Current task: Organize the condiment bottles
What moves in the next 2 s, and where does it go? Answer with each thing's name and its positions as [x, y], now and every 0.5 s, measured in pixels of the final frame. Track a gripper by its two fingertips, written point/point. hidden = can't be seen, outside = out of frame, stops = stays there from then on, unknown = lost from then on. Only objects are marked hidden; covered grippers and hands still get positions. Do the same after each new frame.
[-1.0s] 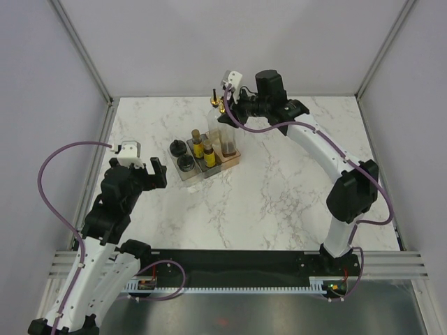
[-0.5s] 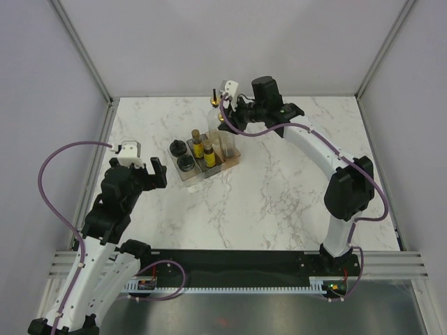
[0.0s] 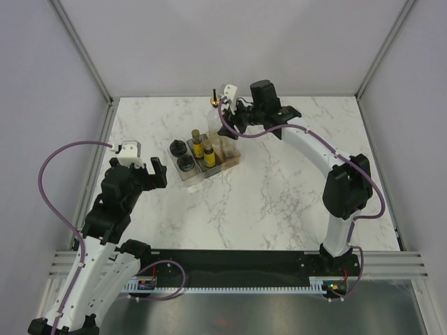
robot's left gripper: [139, 167]/[165, 167] [137, 165]/[164, 165] [132, 164]/[159, 163] [126, 164]/[153, 159] [125, 167]/[152, 163]
robot's right gripper: [219, 133]/[224, 120] [226, 121]/[238, 98] [275, 117]/[300, 102] [333, 143]/[362, 148] [343, 140]/[371, 148]

